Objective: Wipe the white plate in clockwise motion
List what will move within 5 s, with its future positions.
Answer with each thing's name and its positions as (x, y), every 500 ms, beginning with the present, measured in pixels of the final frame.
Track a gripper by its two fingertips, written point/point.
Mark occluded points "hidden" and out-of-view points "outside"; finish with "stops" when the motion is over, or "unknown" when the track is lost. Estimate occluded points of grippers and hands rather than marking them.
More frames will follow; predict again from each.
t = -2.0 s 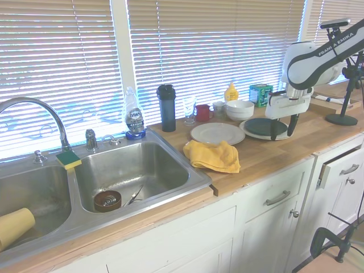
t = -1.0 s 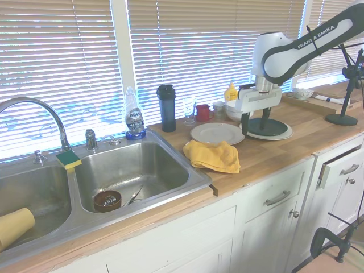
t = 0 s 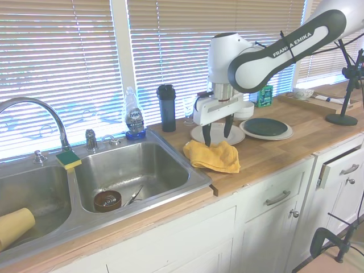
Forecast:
yellow towel: (212, 156) (212, 156) (212, 156) (213, 156) (213, 156) (214, 156) (216, 156) (217, 155) (215, 149) (206, 131) (205, 113)
gripper: (226, 135)/(210, 143) (213, 147)/(198, 158) (205, 150)/(190, 164) (206, 149)/(192, 164) (204, 148)/(191, 162) (210, 146)/(197, 160) (209, 149)/(200, 158) (210, 154)/(205, 158) (208, 148)/(208, 148) (203, 124)/(203, 124) (204, 99)/(204, 99)

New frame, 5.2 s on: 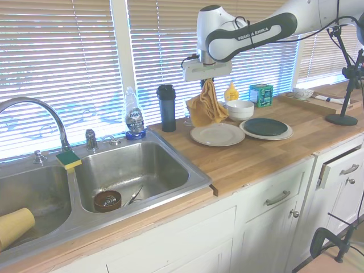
yellow towel: (207, 106) (213, 110) (214, 122) (213, 126) (215, 129) (220, 131) (225, 134) (224, 135) (212, 135) (210, 131) (219, 129)
gripper: (208, 95)/(207, 95) (214, 99)/(213, 99) (214, 113)/(214, 113) (213, 122)/(213, 122) (210, 124)/(210, 124) (216, 121)/(216, 121) (226, 126)/(226, 126) (218, 135)/(218, 135) (206, 132)/(206, 132) (205, 127)/(205, 128) (214, 124)/(214, 124)

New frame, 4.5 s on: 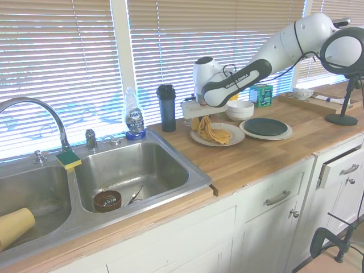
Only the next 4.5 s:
yellow towel: (210, 131) (219, 129) (225, 131) (223, 135) (211, 137) (194, 136) (177, 135) (175, 139) (177, 141) (178, 142)
gripper: (205, 127)/(205, 128) (214, 124)/(214, 124) (222, 127)/(222, 127) (216, 136)/(216, 136) (208, 130)/(208, 130) (190, 116)/(190, 116) (173, 122)/(173, 122) (174, 134)/(174, 134) (176, 136)/(176, 136) (179, 134)/(176, 135)

